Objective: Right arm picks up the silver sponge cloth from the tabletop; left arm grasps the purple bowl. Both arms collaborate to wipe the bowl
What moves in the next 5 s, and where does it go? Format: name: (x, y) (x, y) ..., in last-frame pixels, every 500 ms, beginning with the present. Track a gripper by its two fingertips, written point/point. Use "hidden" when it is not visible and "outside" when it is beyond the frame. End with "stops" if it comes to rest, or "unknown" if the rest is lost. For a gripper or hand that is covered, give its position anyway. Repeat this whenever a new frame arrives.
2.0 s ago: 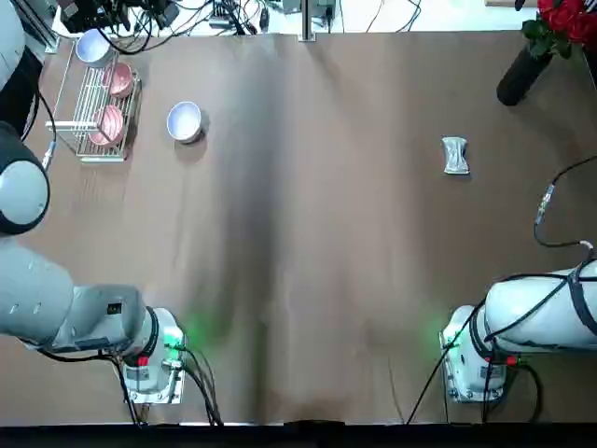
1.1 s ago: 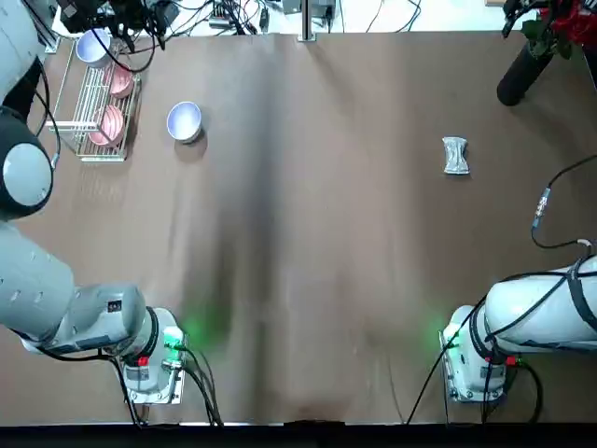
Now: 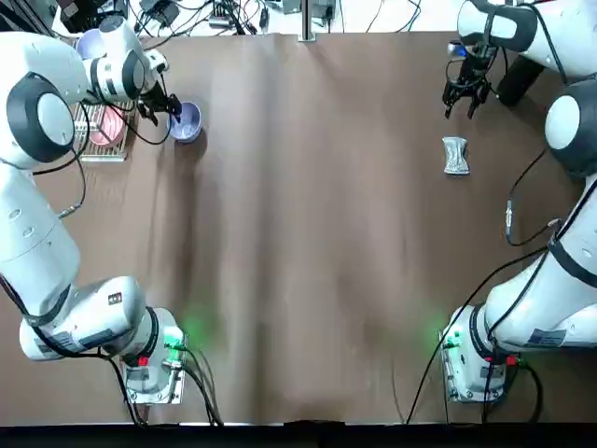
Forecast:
purple bowl: (185, 122) (185, 122) (185, 122) (183, 119) (188, 105) (253, 117) (318, 129) (328, 133) (337, 137) stops
silver sponge cloth: (455, 156) (455, 156) (455, 156) (456, 156) (456, 157) (452, 132) (448, 107) (408, 110) (369, 112) (347, 121) (341, 137)
left gripper: (179, 121)/(156, 125) (175, 124)/(161, 126) (173, 125)/(165, 127) (170, 121)/(167, 123) (176, 107)/(173, 109) (241, 119)/(236, 121) (305, 131)/(300, 133) (314, 136)/(310, 138) (324, 141)/(320, 143) stops
right gripper: (447, 118)/(470, 118) (450, 143)/(468, 144) (451, 153)/(466, 154) (454, 158)/(463, 159) (457, 159)/(460, 160) (453, 134)/(456, 135) (450, 109)/(452, 110) (410, 112)/(413, 113) (371, 114)/(373, 115) (348, 121)/(351, 122) (342, 138)/(345, 139)

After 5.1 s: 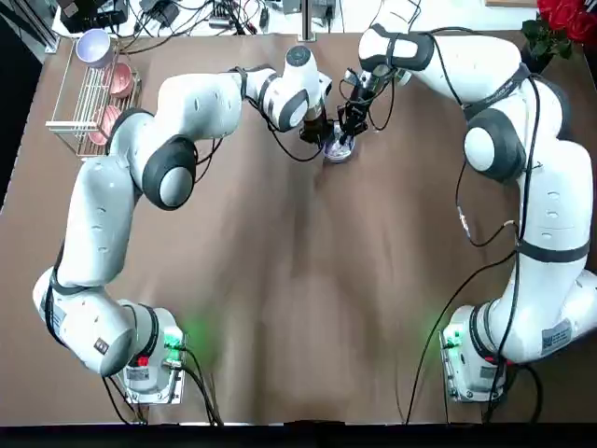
purple bowl: (338, 141) (338, 141) (338, 141) (338, 141) (337, 140) (332, 135) (308, 123) (243, 99) (197, 113) (183, 123) (182, 124)
silver sponge cloth: (340, 142) (341, 142) (342, 143) (345, 143) (353, 143) (373, 132) (404, 121) (448, 128) (456, 145) stops
left gripper: (325, 145)/(321, 147) (325, 145)/(321, 147) (325, 145)/(322, 147) (325, 145)/(322, 147) (324, 145)/(320, 147) (319, 139)/(315, 141) (296, 125)/(292, 127) (231, 96)/(227, 98) (185, 111)/(181, 112) (174, 122)/(165, 124) (175, 109)/(156, 108)
right gripper: (340, 143)/(343, 144) (342, 144)/(345, 145) (344, 145)/(347, 146) (347, 145)/(350, 146) (355, 143)/(358, 144) (374, 132)/(377, 133) (405, 122)/(408, 122) (449, 129)/(452, 130) (456, 142)/(462, 144) (455, 122)/(474, 129) (468, 75)/(495, 81)

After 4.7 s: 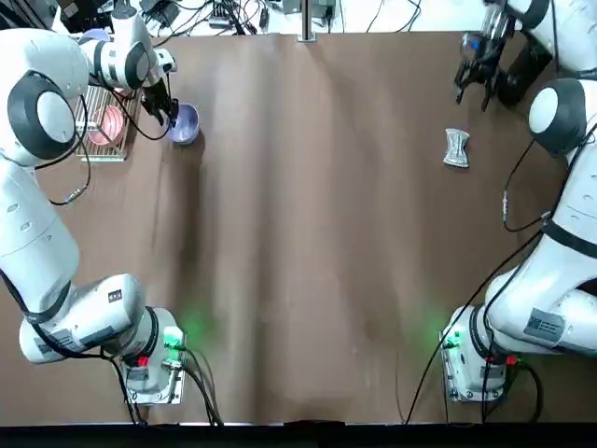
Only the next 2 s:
left gripper: (174, 124)/(161, 126) (173, 93)/(149, 91) (143, 41)/(120, 44) outside outside
right gripper: (458, 103)/(483, 110) (476, 54)/(504, 59) outside (519, 6)/(546, 8) (525, 8)/(551, 11)

